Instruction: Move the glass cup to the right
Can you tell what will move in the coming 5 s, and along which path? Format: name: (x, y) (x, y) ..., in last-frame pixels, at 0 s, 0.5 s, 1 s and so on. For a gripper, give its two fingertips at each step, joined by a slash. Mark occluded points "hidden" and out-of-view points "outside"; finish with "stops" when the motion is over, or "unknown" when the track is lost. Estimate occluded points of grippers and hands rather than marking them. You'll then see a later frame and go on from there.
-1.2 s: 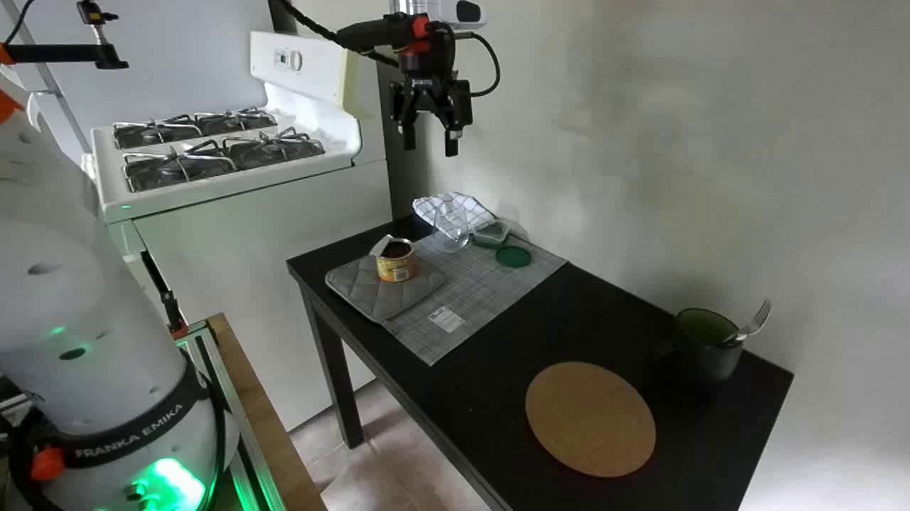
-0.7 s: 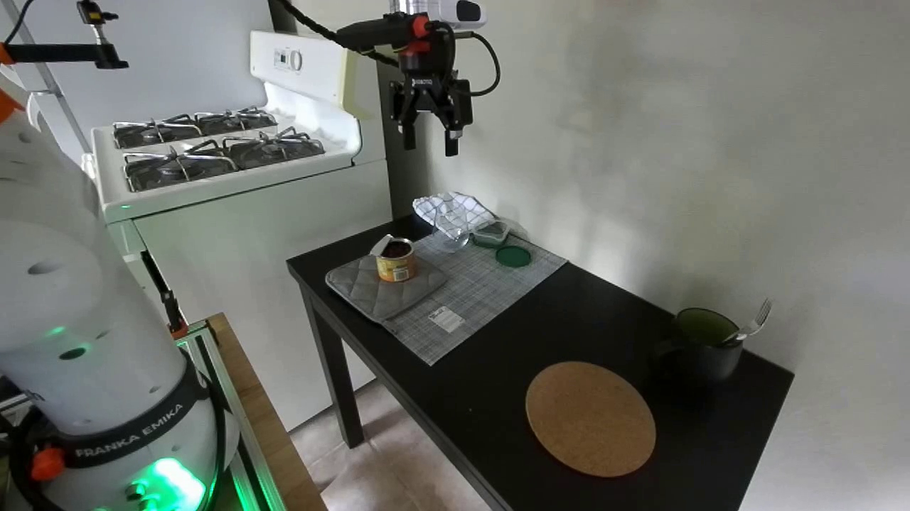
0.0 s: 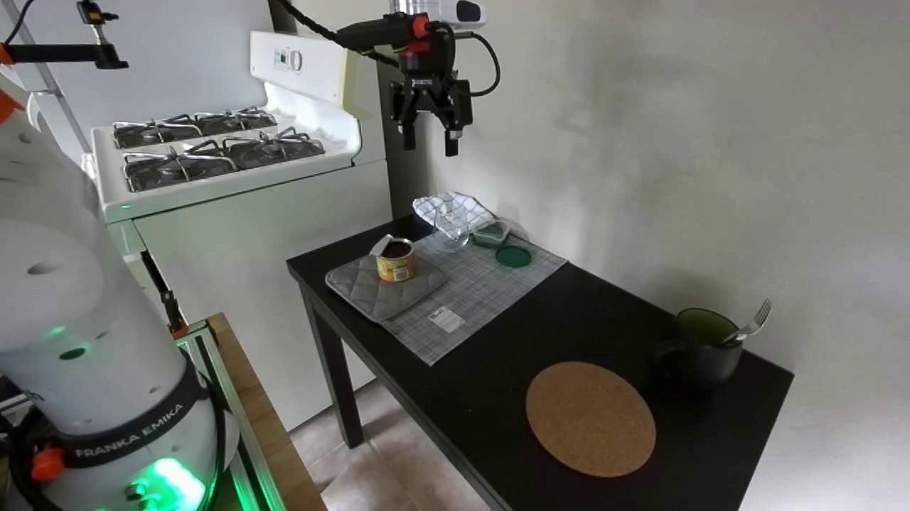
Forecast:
clear glass cup: (451, 230) (451, 230) (451, 230) (451, 230) (451, 230) (451, 230) (451, 230) (451, 230) (451, 228) (451, 224) (475, 230)
gripper: (453, 156)/(414, 151) (453, 156)/(414, 151) (471, 147)/(439, 142) (466, 172)/(441, 164) (466, 186)/(443, 177) (461, 209)/(443, 197) (466, 219)/(451, 207) (462, 222)/(454, 215) (454, 222)/(453, 222) (453, 217)/(452, 216) (501, 225)/(500, 225)

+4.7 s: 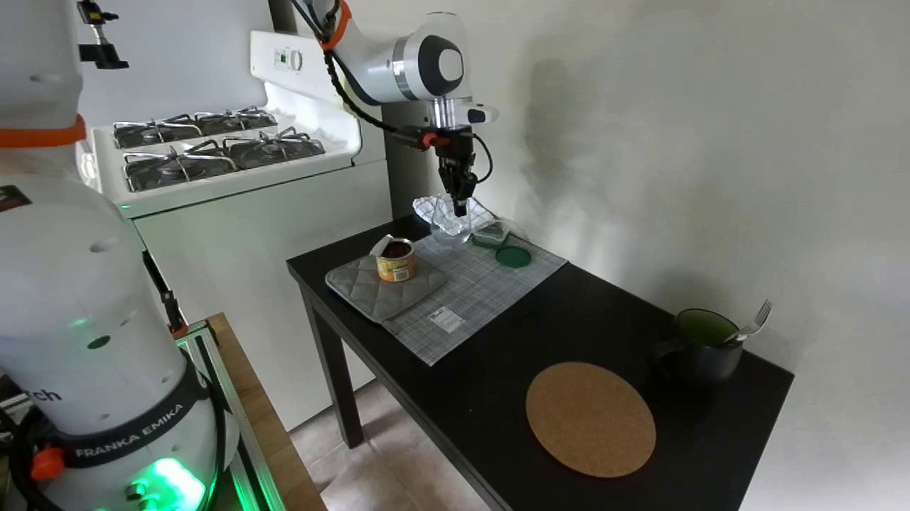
clear glass cup: (451, 223) (487, 233) (514, 248) (566, 310) (589, 349) (605, 380) (611, 376) (608, 365) (606, 364) (600, 370) (596, 375)
gripper: (463, 215)/(462, 215) (508, 229)/(508, 229) (516, 238)/(516, 238) (579, 307)/(579, 305) (596, 369)/(596, 367) (608, 384)/(608, 383) (614, 380)/(614, 378) (609, 366)/(610, 364) (603, 368)/(603, 367) (598, 374)/(599, 372) (593, 382)/(593, 380)

